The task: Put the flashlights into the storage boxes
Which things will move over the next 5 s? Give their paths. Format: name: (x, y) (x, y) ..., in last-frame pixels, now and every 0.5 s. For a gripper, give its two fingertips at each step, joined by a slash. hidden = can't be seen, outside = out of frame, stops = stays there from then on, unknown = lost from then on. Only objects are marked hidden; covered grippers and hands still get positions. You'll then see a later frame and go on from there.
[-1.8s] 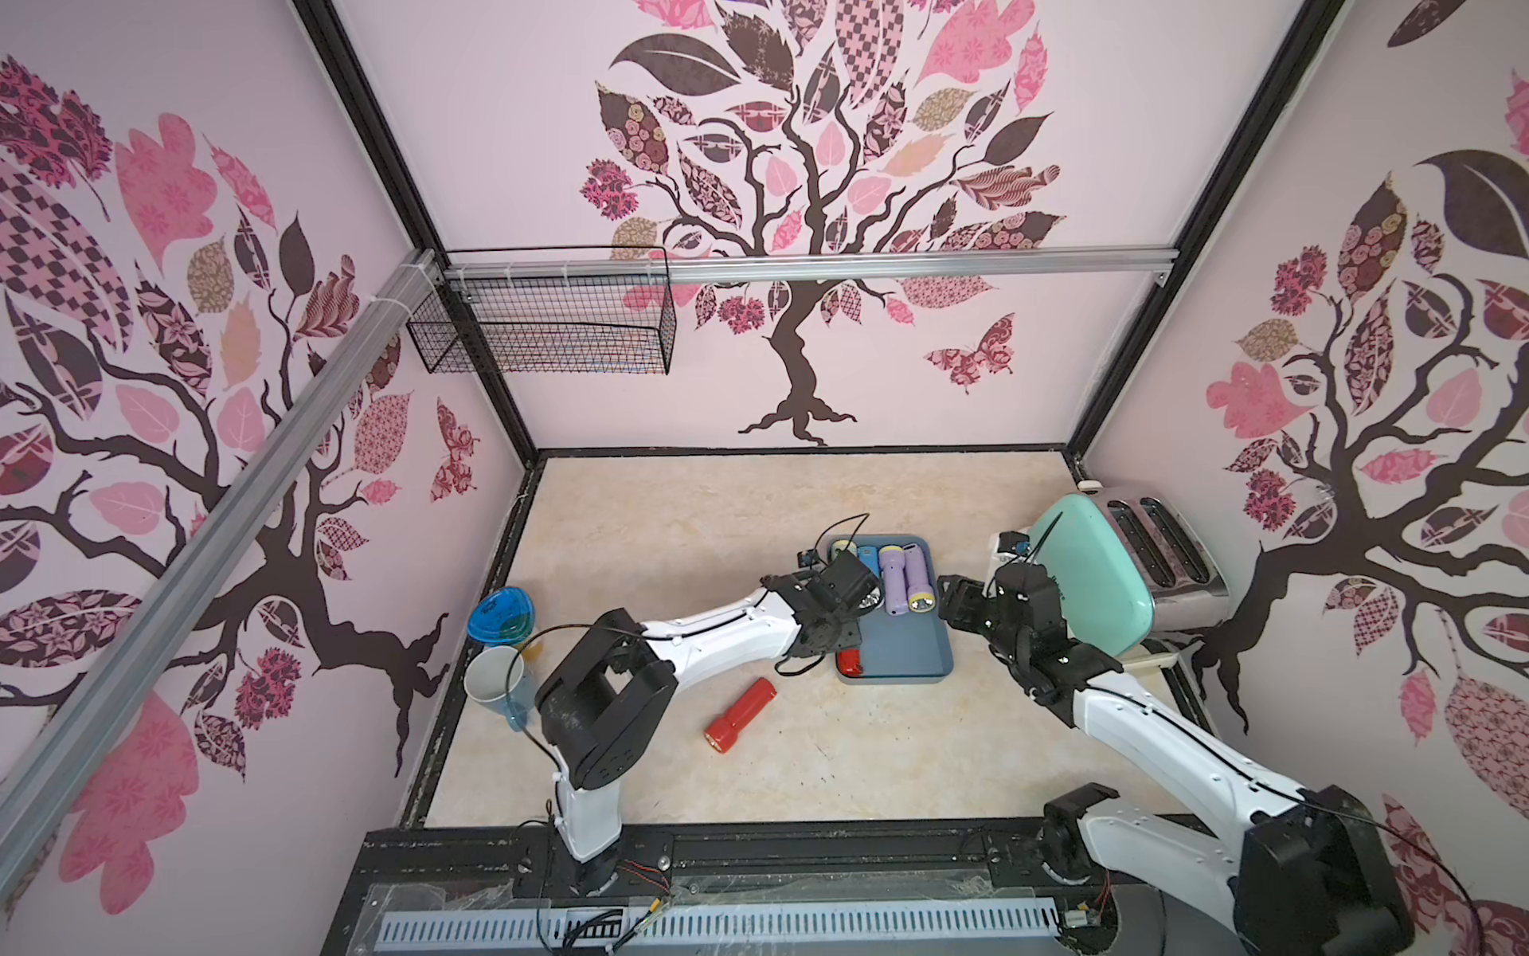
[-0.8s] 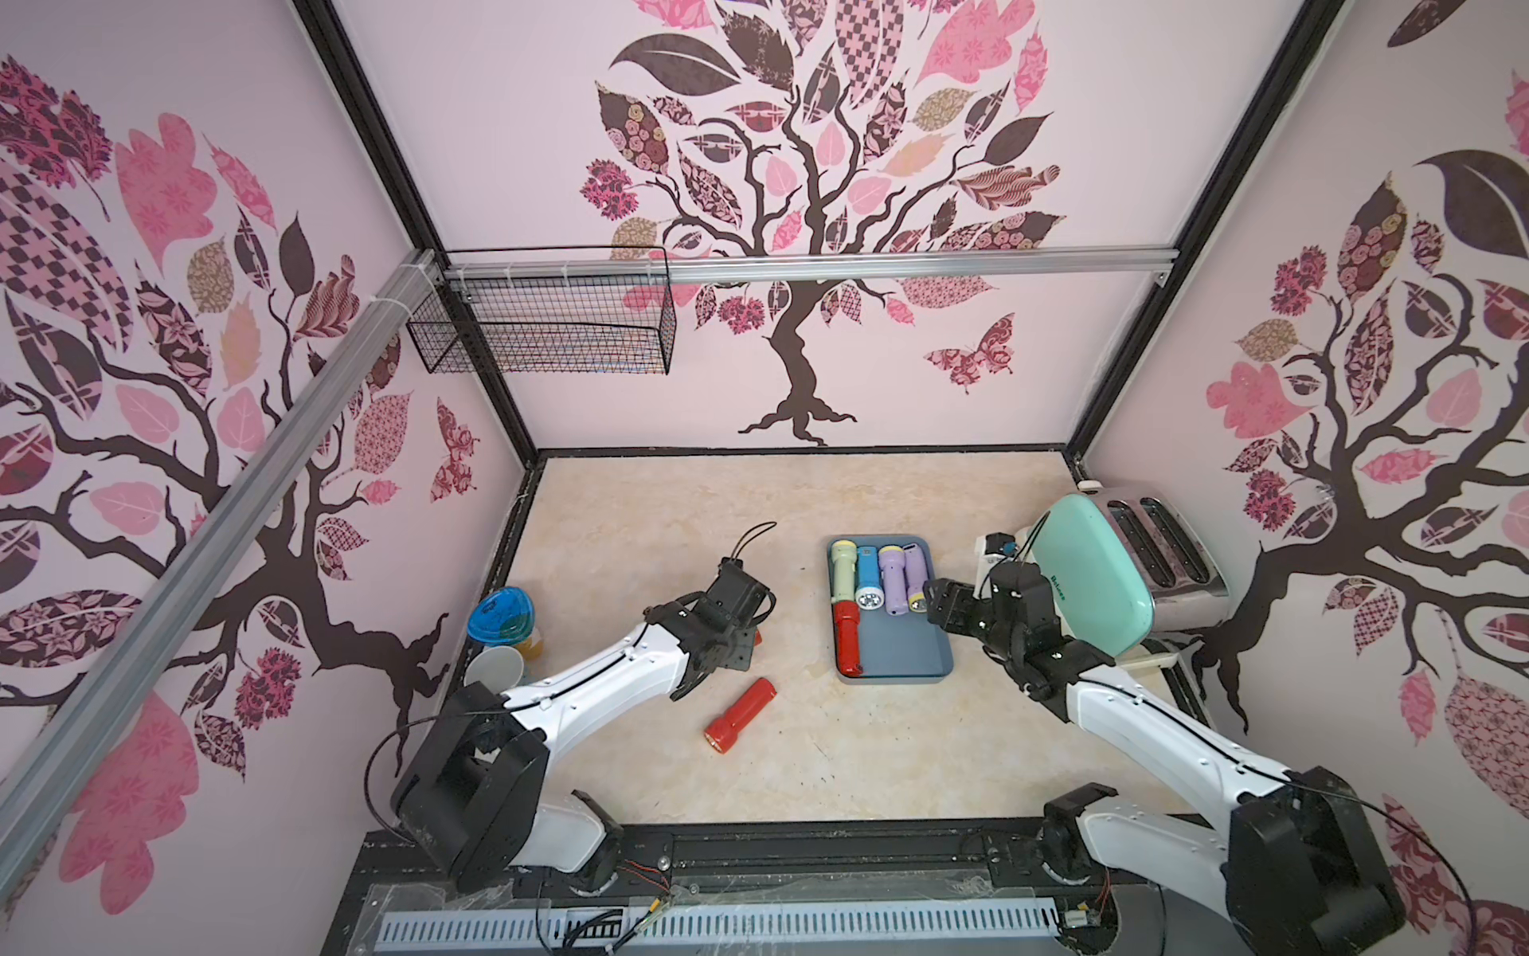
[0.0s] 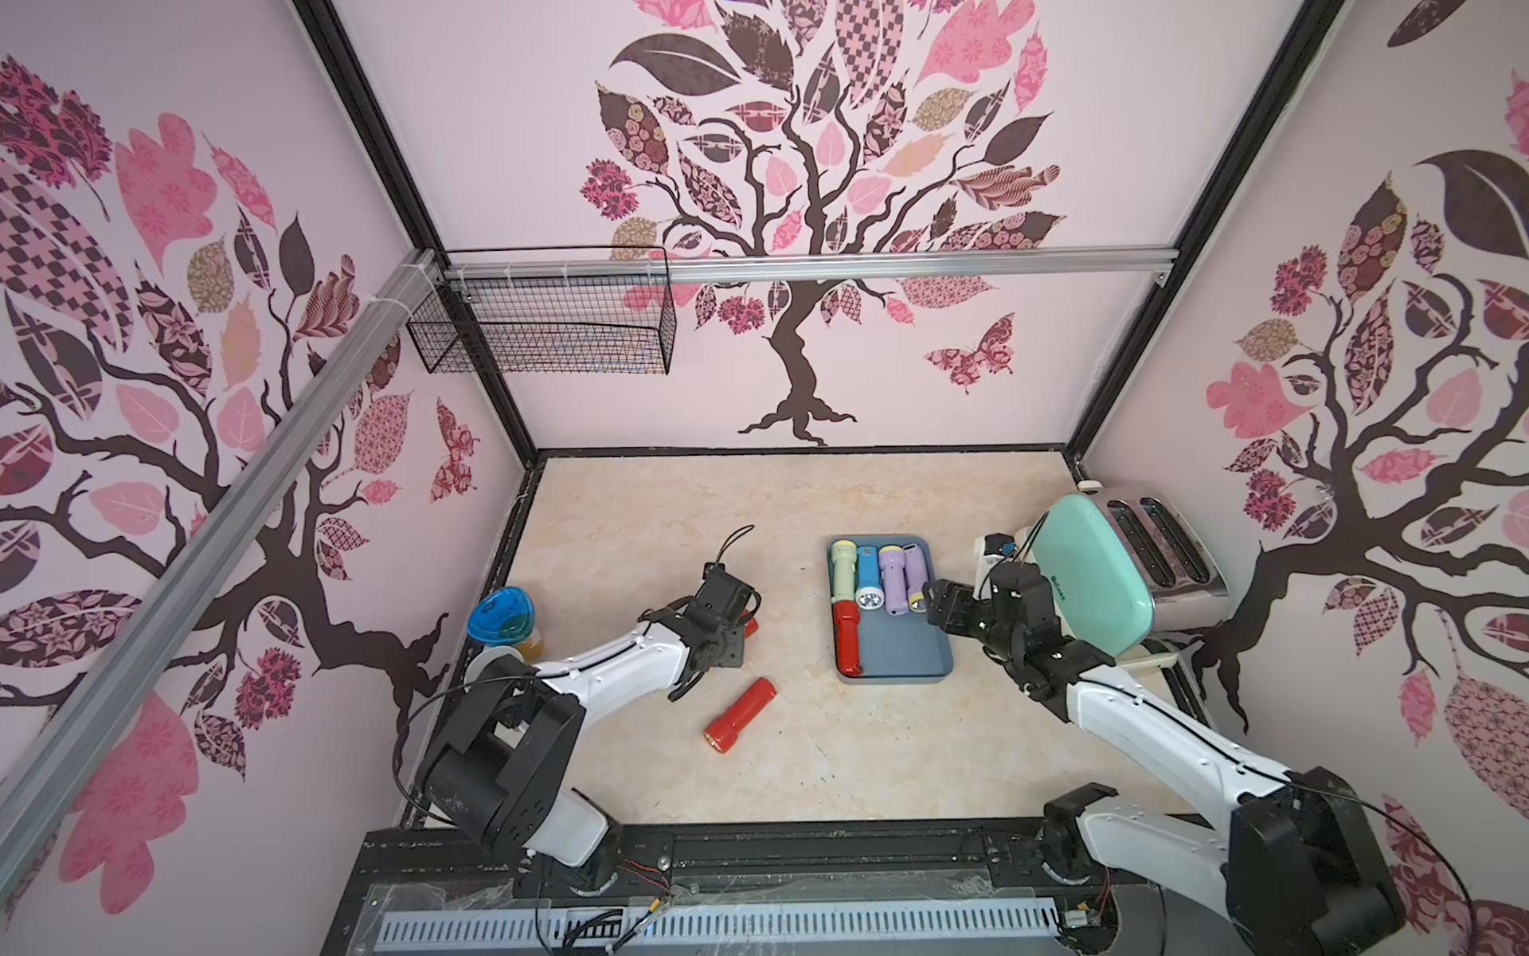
red flashlight: (729, 645) (741, 643) (739, 641) (757, 612) (823, 618) (862, 631) (868, 635) (871, 637) stops
robot's left gripper: (701, 640)/(734, 642) (718, 648)/(753, 645) (718, 658)/(745, 657) (734, 632)/(755, 631) (841, 644)/(860, 640) (858, 640)/(877, 634) (863, 642)/(883, 636) (865, 644)/(884, 639) (863, 646)/(886, 641) (861, 643)/(885, 637) (736, 604)/(758, 593)
robot's right gripper: (923, 587)/(959, 593) (923, 588)/(959, 595) (922, 590)/(958, 597) (926, 585)/(964, 594) (970, 574)/(1023, 598) (985, 580)/(1038, 610) (989, 578)/(1042, 610) (992, 578)/(1045, 610) (992, 577)/(1045, 610) (992, 579)/(1045, 611) (961, 578)/(1014, 599)

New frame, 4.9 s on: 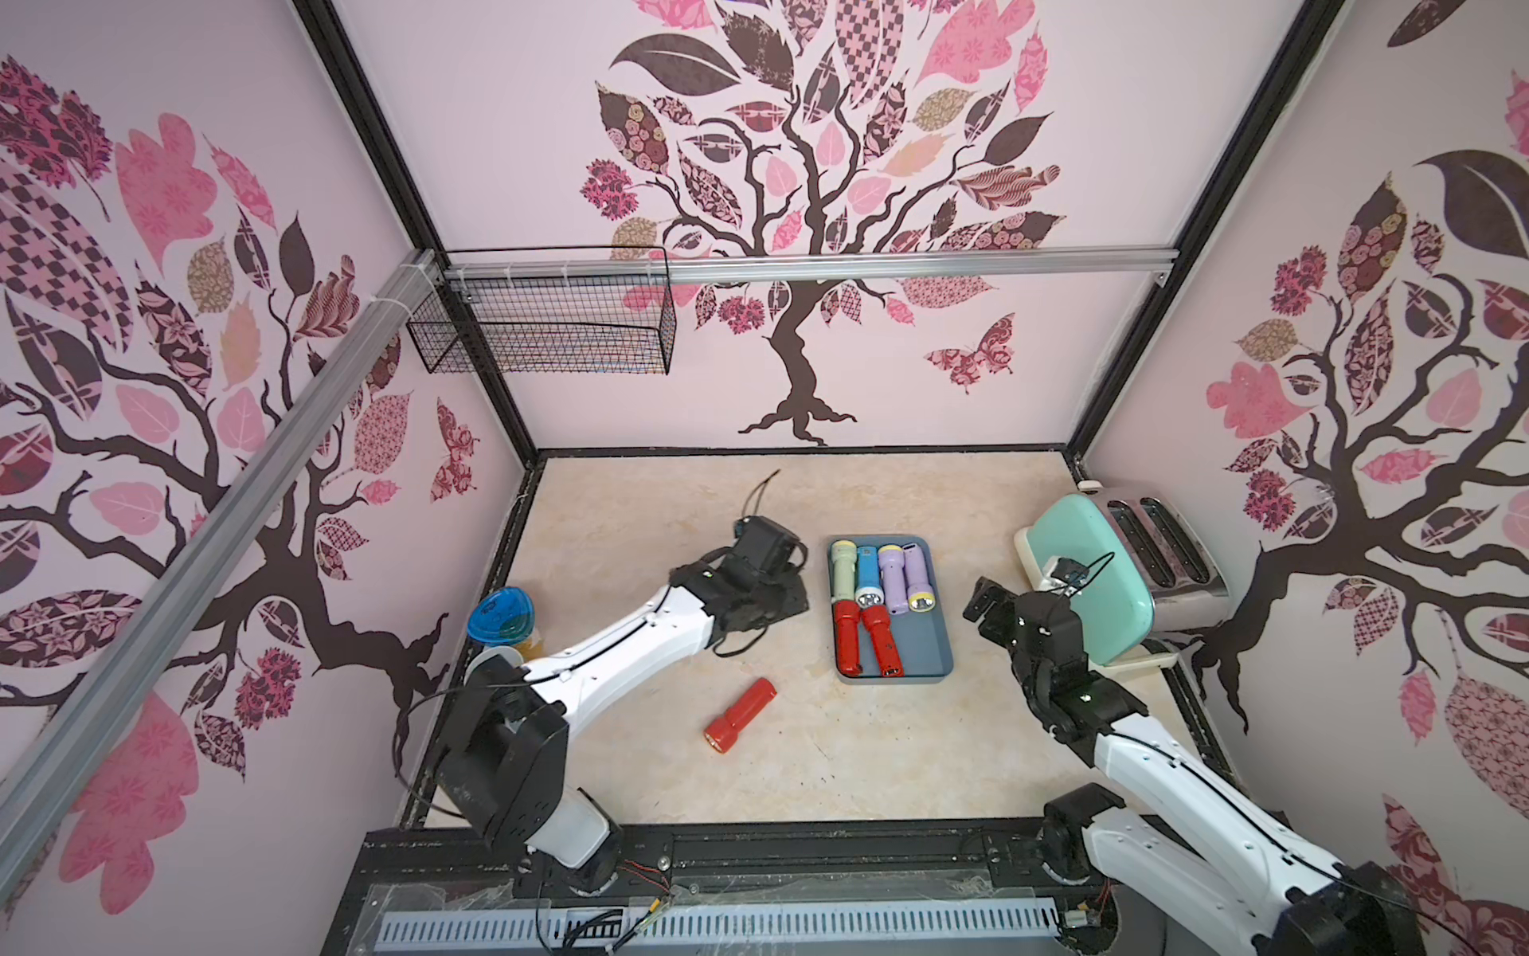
red flashlight with white logo: (741, 712) (741, 712) (741, 712) (741, 712) (741, 712) (741, 712) (741, 712) (741, 712) (741, 714) (739, 712) (753, 680)
robot's left gripper: (781, 601)/(804, 593) (685, 610)/(707, 598) (646, 622)/(670, 609) (636, 611)/(659, 596) (628, 609)/(651, 594) (627, 610)/(649, 594) (625, 608)/(647, 593) (598, 622)/(619, 604) stops
robot's right gripper: (979, 580)/(1033, 607) (854, 610)/(905, 605) (829, 654)/(869, 691) (789, 670)/(824, 717) (745, 682)/(775, 727) (748, 687)/(772, 727) (753, 658)/(783, 695) (730, 690)/(763, 723) (727, 706)/(754, 732) (722, 705)/(740, 720) (730, 683)/(750, 692)

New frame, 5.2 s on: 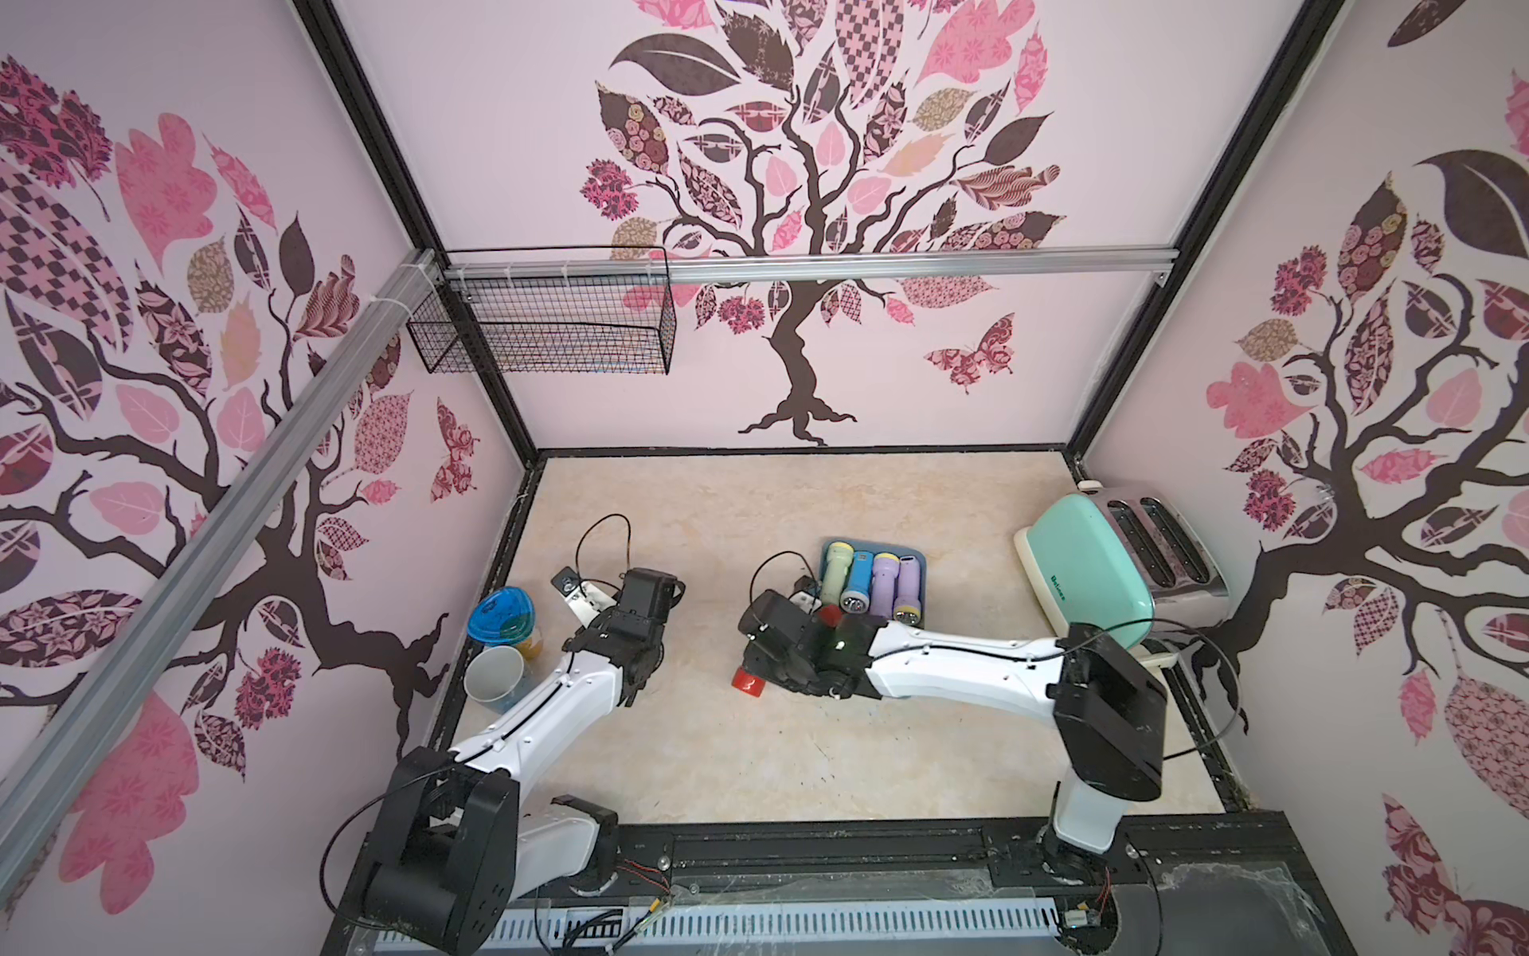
red flashlight: (870, 650) (872, 652) (872, 652) (866, 651) (861, 648) (860, 648) (860, 648) (855, 637) (843, 610) stops
red flashlight with white logo: (762, 660) (878, 616) (908, 630) (903, 643) (897, 653) (901, 655) (903, 654) (895, 640) (874, 610) stops
blue storage box: (867, 617) (867, 617) (867, 617) (867, 617) (867, 617) (867, 617) (867, 617) (863, 606) (851, 578) stops
robot's left gripper: (593, 624)/(613, 605) (652, 606)/(671, 595) (703, 617)/(722, 611) (732, 619)/(750, 614) (763, 631)/(780, 628) (769, 622)/(788, 621) (797, 637)/(815, 637) (789, 632)/(807, 631) (743, 605)/(765, 602) (727, 593)/(751, 589) (720, 594)/(747, 589)
robot's right gripper: (749, 650)/(769, 658) (873, 596)/(893, 606) (898, 628)/(920, 629) (895, 639)/(917, 642) (880, 645)/(905, 652) (874, 627)/(919, 638) (923, 640)/(944, 644) (913, 606)/(914, 606) (881, 580)/(923, 585) (961, 566)/(1025, 572) (984, 568)/(1045, 577)

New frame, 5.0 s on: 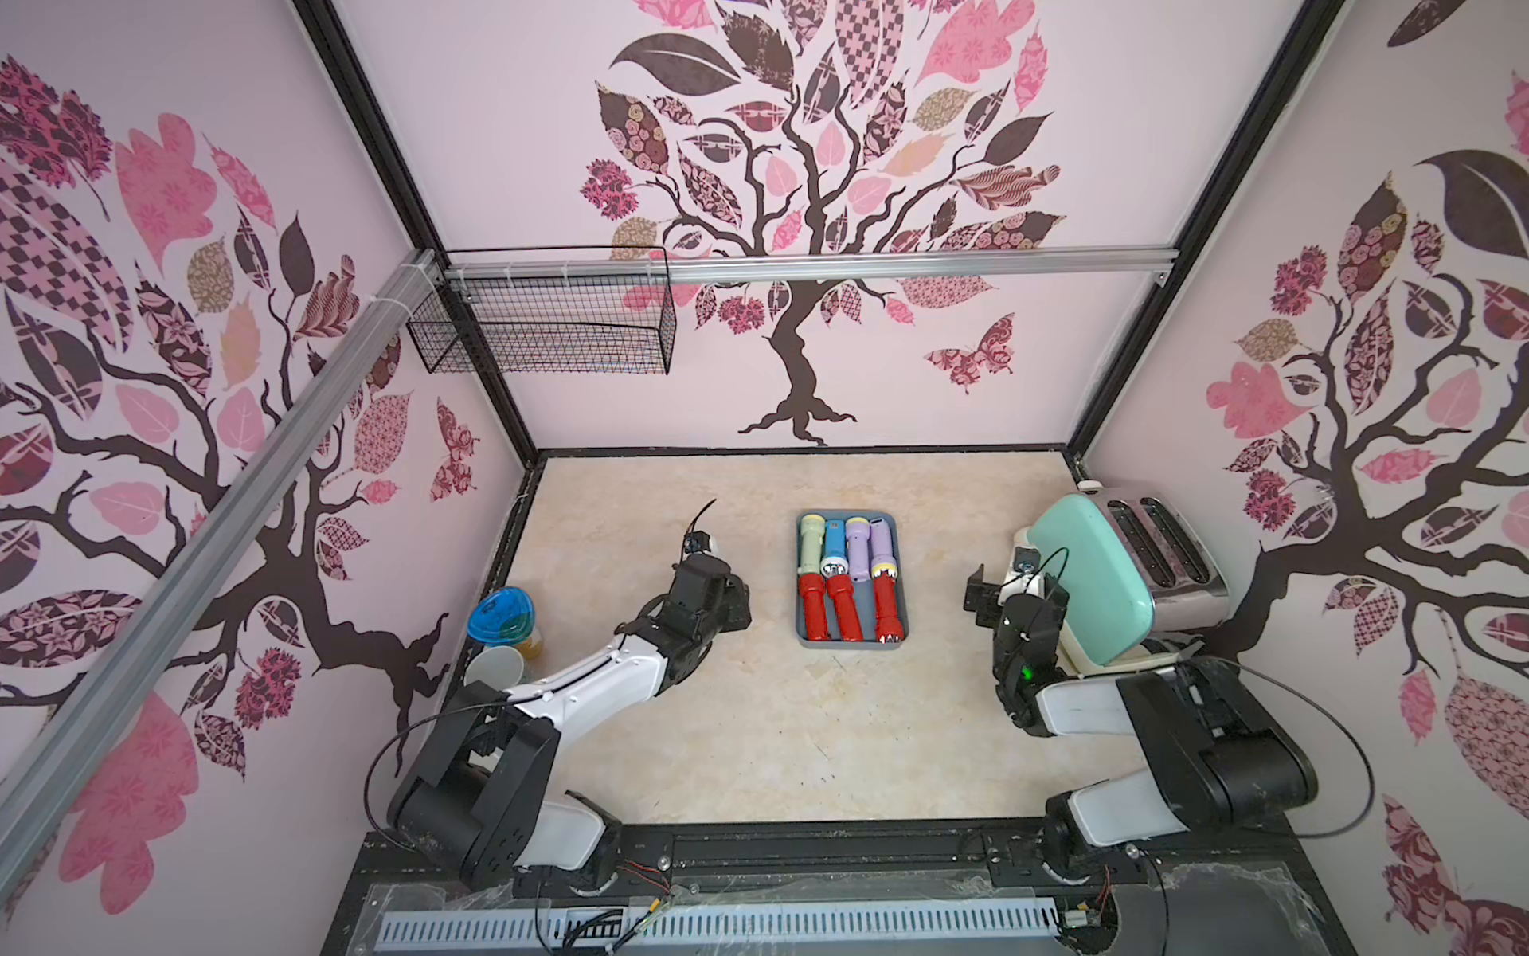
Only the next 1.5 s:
robot's left gripper: (720, 594)/(747, 589) (667, 577)/(696, 578) (592, 592)/(620, 589) (575, 582)/(631, 572)

